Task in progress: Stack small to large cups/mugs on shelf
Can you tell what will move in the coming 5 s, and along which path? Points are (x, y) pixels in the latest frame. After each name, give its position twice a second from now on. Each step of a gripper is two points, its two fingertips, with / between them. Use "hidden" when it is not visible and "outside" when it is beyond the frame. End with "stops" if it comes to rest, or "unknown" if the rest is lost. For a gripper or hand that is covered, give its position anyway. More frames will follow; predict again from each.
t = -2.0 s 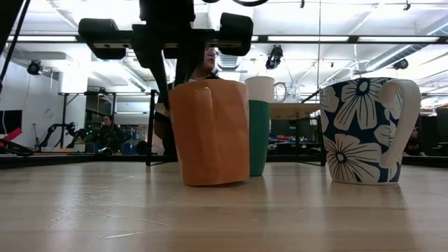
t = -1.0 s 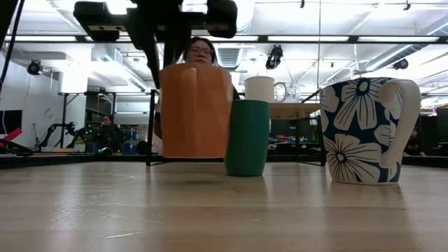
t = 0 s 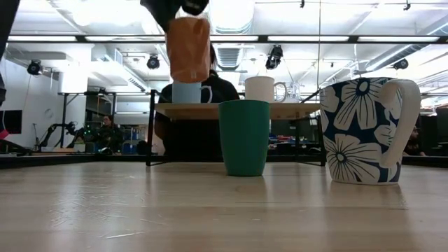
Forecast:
orange faceted mug: (188, 50) (190, 65) (186, 69) (181, 74) (178, 78) (177, 80) (177, 82) (178, 85) stops
robot's left gripper: (167, 34)/(167, 34) (173, 53)/(173, 53) (171, 52)/(171, 52) (167, 58)/(167, 58) (165, 62)/(165, 62) (163, 64)/(163, 64) (163, 64)/(163, 64) (165, 70)/(165, 70) (165, 71)/(165, 71) (167, 71)/(167, 71) (167, 64)/(166, 64)

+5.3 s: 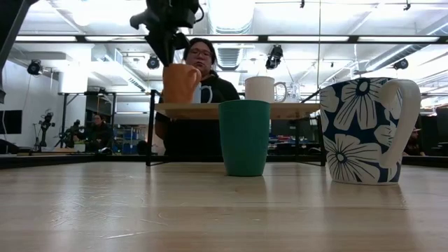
robot's left gripper: (167, 66)/(165, 65) (167, 66)/(164, 65) (161, 47)/(159, 47) (138, 1)/outside outside outside outside outside outside outside (45, 10)/(40, 4)

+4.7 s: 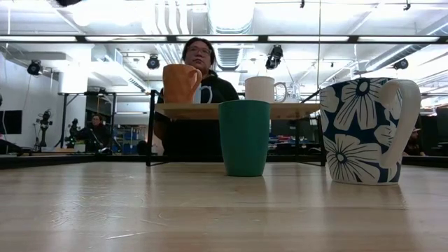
robot's left gripper: (68, 2)/outside (43, 18)/(39, 12) (47, 18)/(43, 12) (47, 18)/(43, 12) (51, 20)/(47, 14) (52, 20)/(47, 14) (48, 16)/(43, 10) stops
robot's right gripper: outside (295, 11)/(308, 23) (266, 13)/(279, 27) outside outside (378, 18)/(416, 30) (397, 39)/(433, 48) (374, 68)/(406, 77) (374, 76)/(406, 84) (380, 84)/(412, 92) (383, 89)/(411, 96)

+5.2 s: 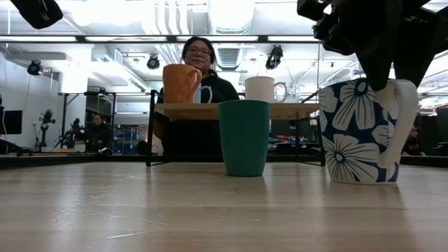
blue and white floral mug: (364, 131) (358, 132) (360, 132) (362, 131) (363, 130) (364, 129) (360, 120) (331, 89) (287, 60) (272, 54) (259, 53)
robot's left gripper: (46, 15)/(41, 9) (46, 15)/(41, 9) (46, 15)/(41, 9) (46, 15)/(42, 9) (47, 16)/(42, 10) (48, 17)/(43, 11) (48, 17)/(44, 12) (49, 17)/(45, 12) (50, 18)/(45, 12) (51, 19)/(47, 14) (53, 21)/(48, 16)
robot's right gripper: (380, 91)/(404, 97) (380, 99)/(399, 103) (393, 109)/(408, 111) (397, 110)/(405, 112) (405, 108)/(412, 109) (405, 101)/(412, 103) (407, 99)/(412, 101) (374, 64)/(377, 66) (309, 42)/(312, 45) (296, 43)/(299, 45) (283, 45)/(285, 48)

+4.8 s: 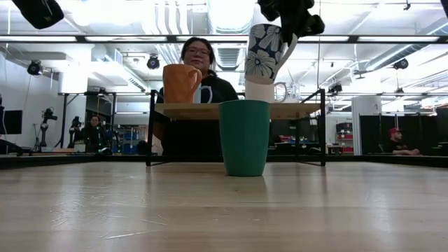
blue and white floral mug: (265, 54) (250, 51) (259, 53) (269, 55) (278, 57) (283, 61) (288, 64) (289, 66) (288, 57) (307, 69) (289, 68)
robot's left gripper: (52, 20)/(47, 15) (54, 22)/(50, 17) (58, 26)/(55, 21) stops
robot's right gripper: (287, 43)/(290, 46) (274, 43)/(276, 46) (270, 40)/(272, 43) (282, 45)/(284, 48) (297, 49)/(300, 51) (309, 48)/(311, 50) (308, 55)/(310, 57) (309, 56)/(311, 58) (310, 46)/(312, 49) (349, 58)/(350, 61) (336, 61)/(337, 63)

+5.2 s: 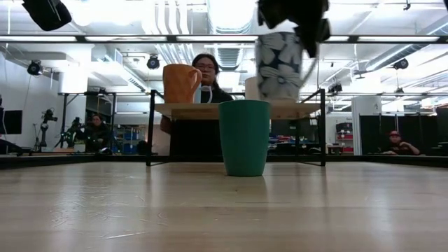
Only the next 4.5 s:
blue and white floral mug: (281, 68) (247, 62) (253, 67) (260, 68) (267, 69) (281, 73) (291, 78) (293, 80) stops
robot's right gripper: (313, 55)/(313, 57) (271, 53)/(273, 56) (274, 59)/(276, 61) (276, 65)/(277, 66) (282, 65)/(284, 66) (301, 68)/(303, 70) (309, 70)/(311, 71) stops

